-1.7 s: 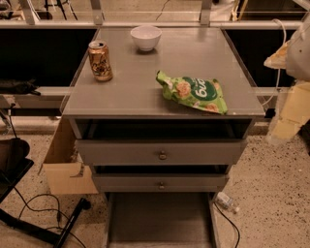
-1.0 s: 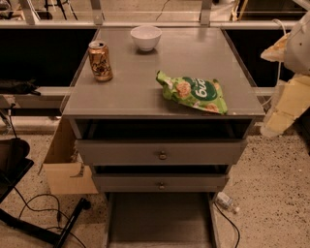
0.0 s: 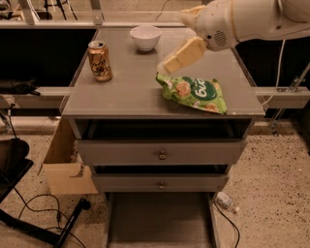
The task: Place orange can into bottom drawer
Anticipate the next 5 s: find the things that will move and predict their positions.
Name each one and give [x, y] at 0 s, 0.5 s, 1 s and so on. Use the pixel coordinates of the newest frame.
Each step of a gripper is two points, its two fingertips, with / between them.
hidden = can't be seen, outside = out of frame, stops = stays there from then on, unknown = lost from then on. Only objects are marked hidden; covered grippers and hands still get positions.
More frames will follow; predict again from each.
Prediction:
orange can: [100, 61] [100, 61] [100, 61] [100, 61] [100, 61] [100, 61] [96, 63] [92, 65] [89, 58] [94, 40] [110, 42]
robot gripper: [160, 69]/[177, 15] [136, 64]/[157, 14] [112, 60]/[137, 14] [106, 63]/[129, 22] [98, 66]/[120, 30] [91, 72]/[109, 43] [85, 71]/[99, 52] [81, 70]/[95, 55] [78, 65]/[92, 49] [81, 50]/[97, 28] [97, 54]/[115, 26]

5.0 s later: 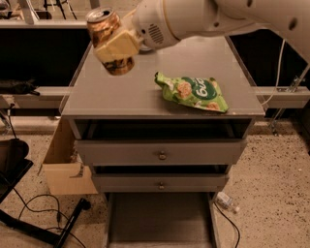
orange can: [110, 42] [133, 103] [168, 159] [184, 184] [188, 194] [186, 198] [185, 201] [179, 207] [170, 214] [158, 223] [146, 232]
robot gripper: [97, 54]/[115, 26] [119, 114]/[137, 87] [155, 169]/[172, 143] [172, 193]/[188, 170] [178, 203]/[191, 182] [177, 207]/[189, 186] [177, 210]/[187, 190] [173, 217]/[182, 196] [164, 223]/[173, 203] [153, 233]/[160, 213] [141, 243]/[147, 222]

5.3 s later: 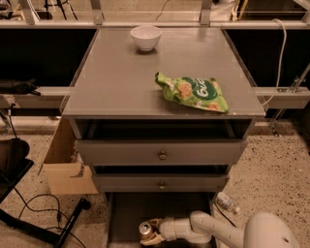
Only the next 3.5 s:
robot gripper: [141, 243]/[147, 222] [141, 243]/[147, 222] [143, 244]/[147, 219] [145, 246]/[147, 214] [148, 246]/[148, 210] [155, 246]/[160, 204] [162, 246]/[172, 199] [158, 245]/[173, 197]

